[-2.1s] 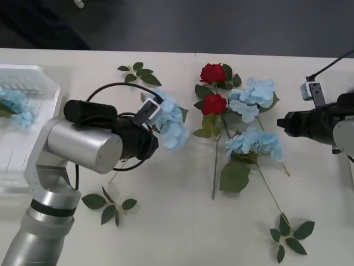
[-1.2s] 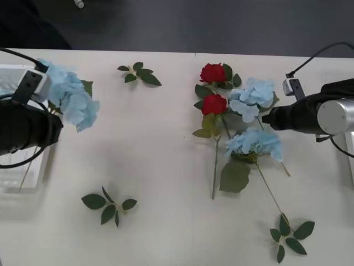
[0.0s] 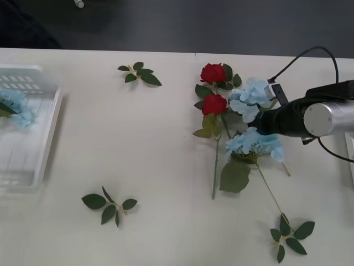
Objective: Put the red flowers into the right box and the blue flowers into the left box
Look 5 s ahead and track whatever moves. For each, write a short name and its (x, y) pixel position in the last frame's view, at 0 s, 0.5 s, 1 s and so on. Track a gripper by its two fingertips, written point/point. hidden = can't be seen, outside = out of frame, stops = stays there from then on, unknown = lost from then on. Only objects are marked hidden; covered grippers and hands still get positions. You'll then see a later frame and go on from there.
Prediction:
blue hydrangea: (256, 111) (254, 112) (259, 109) (279, 93) (299, 82) (297, 71) (258, 79) (218, 87) (186, 91) (167, 88) (155, 87)
robot's left gripper: outside outside outside (15, 123)/outside (65, 124)/(35, 111) (83, 130)/(66, 109) (71, 141)/(69, 114) (62, 148)/(67, 113) (89, 158)/(98, 121) (120, 162)/(126, 127) (155, 160)/(157, 128)
robot's right gripper: (249, 123)/(266, 120) (243, 124)/(260, 121) (254, 123)/(254, 122) (274, 106)/(275, 106) (294, 99)/(294, 99) (296, 92)/(296, 92) (263, 78)/(263, 78) (210, 106)/(211, 106) (182, 115)/(183, 115) (162, 105)/(162, 104) (153, 112)/(153, 111)

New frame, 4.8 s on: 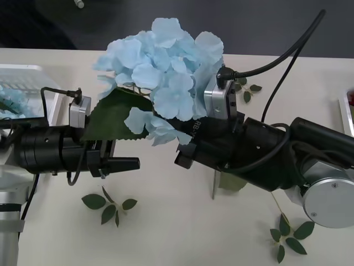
blue hydrangea: (156, 85) (154, 89) (152, 87) (150, 87) (154, 79) (122, 69) (67, 57) (23, 47) hidden hidden hidden
robot's left gripper: (139, 160)/(142, 127) (174, 162)/(174, 130) (191, 154)/(190, 136) (191, 145)/(191, 145) (191, 145)/(190, 145) (185, 139)/(185, 139) (125, 116)/(125, 116) (41, 115)/(41, 115) outside outside outside
robot's right gripper: (154, 109)/(154, 109) (153, 112)/(153, 111) (150, 110)/(150, 109) (150, 109)/(150, 109) (147, 109)/(159, 92) (152, 124)/(178, 87) (242, 127)/(264, 99) (254, 171)/(274, 149) (237, 173)/(263, 164) (240, 175)/(270, 175) (258, 177)/(289, 181)

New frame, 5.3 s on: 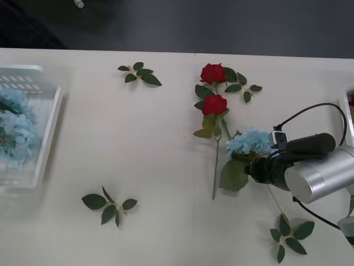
blue hydrangea: (253, 163) (254, 164) (256, 165) (264, 157) (278, 127) (282, 86) (278, 55) (264, 44) (230, 59) (208, 57) (185, 55)
robot's left gripper: outside outside outside outside (17, 132)/(1, 120) (43, 143)/(40, 118) (58, 160)/(63, 125) (81, 167)/(87, 132) (117, 153)/(119, 119) (149, 148)/(149, 114) (175, 146)/(170, 113)
robot's right gripper: (247, 170)/(277, 173) (261, 174)/(265, 174) (261, 178)/(261, 178) (264, 175)/(264, 175) (290, 141)/(290, 142) (283, 103)/(283, 103) (261, 83)/(262, 83) (234, 72)/(235, 72) (207, 92)/(207, 92) (186, 85)/(186, 85) (170, 87)/(170, 87)

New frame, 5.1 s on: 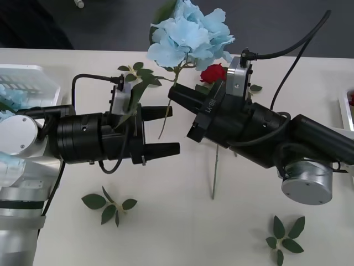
blue hydrangea: (180, 54) (181, 56) (180, 55) (170, 54) (125, 62) (82, 75) hidden hidden (5, 103) (7, 90) (17, 91)
robot's left gripper: (178, 145)/(172, 112) (183, 130)/(180, 118) (181, 121)/(181, 121) (180, 120)/(180, 120) (137, 126)/(136, 126) (65, 147)/(65, 147) outside outside outside outside outside
robot's right gripper: (170, 87)/(170, 87) (170, 87)/(170, 87) (169, 89)/(171, 86) (162, 102)/(184, 76) (210, 87)/(231, 68) (249, 87)/(271, 81) (239, 96)/(261, 97) (229, 79)/(253, 87) (216, 80)/(240, 90) (206, 89)/(229, 98) (215, 89)/(239, 100)

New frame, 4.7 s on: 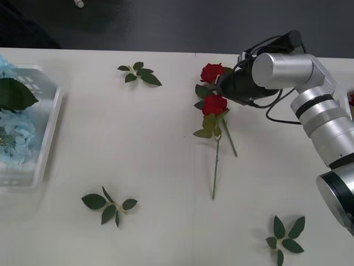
blue hydrangea: (8, 88) (23, 93) stops
robot's left gripper: outside outside (22, 137)/outside (44, 148)/(23, 128) (50, 165)/(41, 132) (63, 189)/(59, 147) (51, 185)/(46, 144) stops
robot's right gripper: (211, 88)/(234, 99) (220, 92)/(244, 102) (228, 91)/(252, 104) (240, 99)/(265, 111) (239, 124)/(267, 132) (238, 129)/(266, 137) (236, 132)/(264, 134) (231, 132)/(257, 130) (235, 130)/(260, 127) (239, 127)/(264, 124) (236, 126)/(261, 123)

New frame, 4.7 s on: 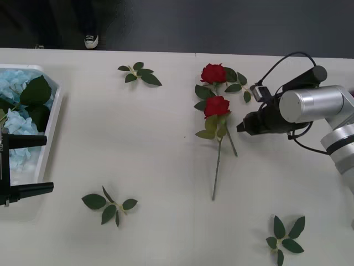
red rose with light leaves: (215, 134) (213, 133) (211, 133) (209, 131) (202, 126) stops
robot's right gripper: (239, 128)/(264, 126) (234, 125)/(259, 121) (222, 125)/(247, 122) (217, 119)/(242, 116) (210, 112)/(235, 110) (208, 110)/(233, 109) (218, 118)/(243, 118) (229, 121)/(255, 119) (228, 117)/(254, 115) (227, 124)/(253, 122) (230, 132)/(256, 127)

